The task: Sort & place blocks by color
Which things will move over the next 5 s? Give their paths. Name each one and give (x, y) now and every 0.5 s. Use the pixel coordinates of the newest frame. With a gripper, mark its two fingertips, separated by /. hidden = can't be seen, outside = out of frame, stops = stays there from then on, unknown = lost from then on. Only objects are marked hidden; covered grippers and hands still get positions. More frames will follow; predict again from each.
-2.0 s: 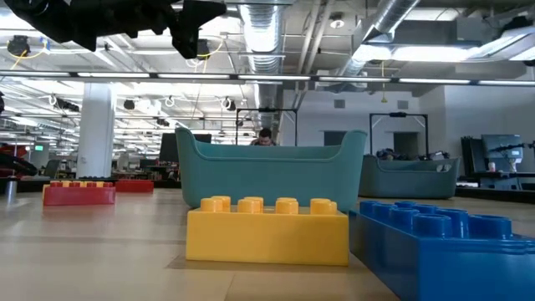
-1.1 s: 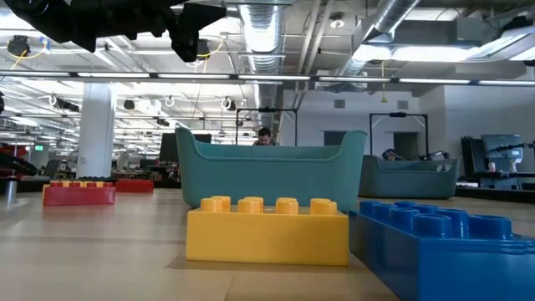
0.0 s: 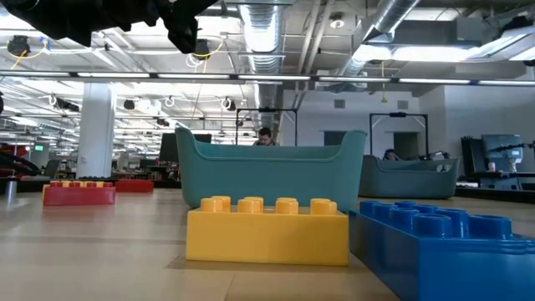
red toy block: hidden hidden hidden hidden hidden hidden (403, 88) (383, 81) (359, 73) (339, 66) (311, 149)
robot's left gripper: outside outside outside outside outside (221, 1)/outside (222, 1)/outside (222, 7)/outside (222, 8)/outside (224, 12)/outside (224, 15)/outside
robot's right gripper: outside outside outside outside outside outside (426, 126)/(437, 132) (327, 64)/(335, 72) (328, 63)/(336, 72) (327, 64)/(336, 72) (297, 90)/(316, 108)

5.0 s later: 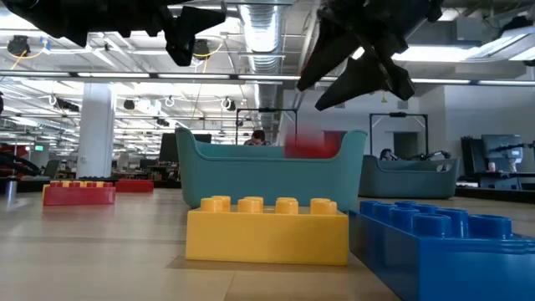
robot's left gripper: (224, 15)/outside (222, 5)/outside (222, 8)/outside (221, 5)/outside (220, 5)/outside (220, 5)/outside (219, 2)/outside outside outside (220, 4)/outside (224, 13)/outside
robot's right gripper: (297, 90)/(316, 108) (290, 83)/(319, 110) (289, 84)/(318, 111) (288, 83)/(316, 108) (282, 85)/(310, 106) (280, 79)/(307, 103) (279, 81)/(306, 103) (278, 79)/(305, 101) (272, 71)/(299, 95) (267, 65)/(293, 90) (260, 41)/(285, 70)

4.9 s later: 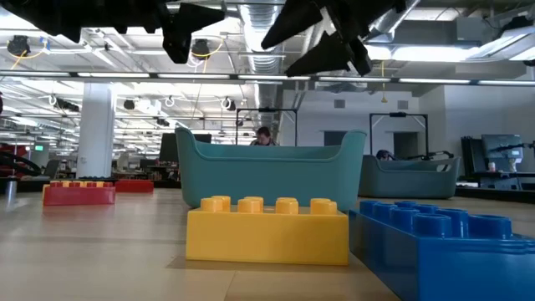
robot's left gripper: (223, 13)/outside (222, 5)/outside outside (225, 7)/outside (223, 20)/(218, 2) (184, 83)/(187, 77) (151, 133)/(149, 126) (99, 131)/(84, 122) (87, 149)/(68, 143) (94, 171)/(78, 170) (80, 193)/(58, 195)
robot's right gripper: (263, 49)/(288, 76) (258, 38)/(282, 67) (253, 33)/(277, 62) (254, 35)/(278, 63) (254, 36)/(277, 64) (254, 30)/(277, 59) (254, 32)/(277, 61) (254, 32)/(276, 60) (254, 31)/(276, 59) (252, 26)/(274, 54) (251, 23)/(273, 52)

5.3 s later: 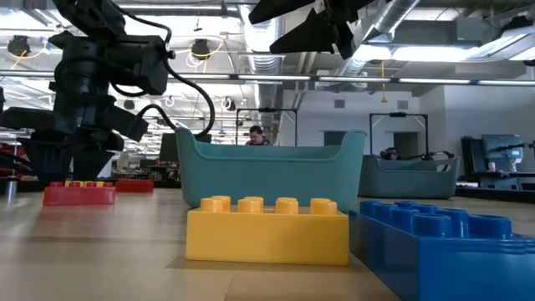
yellow toy block: (83, 192) (83, 192) (84, 192) (168, 146) (234, 110) hidden hidden hidden hidden hidden hidden
robot's left gripper: (78, 199)/(53, 202) (76, 200)/(49, 202) (75, 200)/(55, 203) (143, 140)/(137, 141) (235, 124)/(234, 123) (248, 139)/(249, 139) (236, 83)/(239, 76) (206, 50)/(204, 37) (191, 33)/(186, 17) (191, 32)/(186, 15) (191, 18)/(185, 1)
robot's right gripper: (251, 23)/(273, 52) (252, 23)/(273, 53) (251, 22)/(272, 51) (251, 15)/(272, 45) outside outside outside outside/(292, 4) outside/(289, 23) (265, 1)/(288, 27) (267, 12)/(291, 36)

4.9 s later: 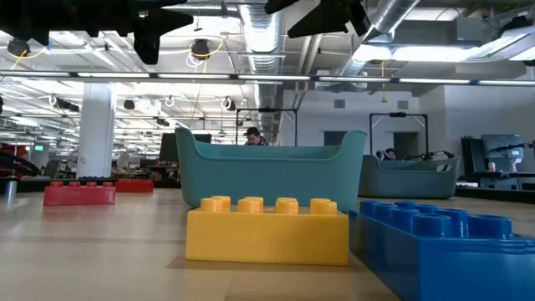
robot's left gripper: (192, 17)/outside (190, 16)/outside (190, 15)/outside (190, 14)/outside (190, 14)/outside (190, 13)/outside (190, 6)/outside (190, 7)/outside (190, 7)/outside (188, 0)/outside (189, 1)/outside

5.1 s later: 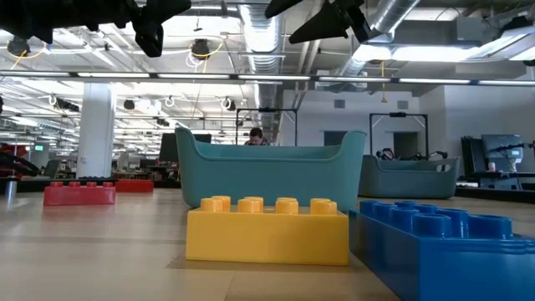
blue toy block: hidden hidden hidden hidden hidden hidden hidden hidden (512, 114) (477, 114) (431, 115)
robot's left gripper: (189, 1)/outside outside outside (188, 0)/outside outside outside outside outside stops
robot's right gripper: (267, 17)/(292, 42) (268, 18)/(292, 43) (265, 29)/(290, 53) (291, 73)/(316, 99) (483, 113)/(521, 136) outside outside outside (486, 119)/(502, 132) (450, 113)/(466, 126) (396, 110)/(411, 123)

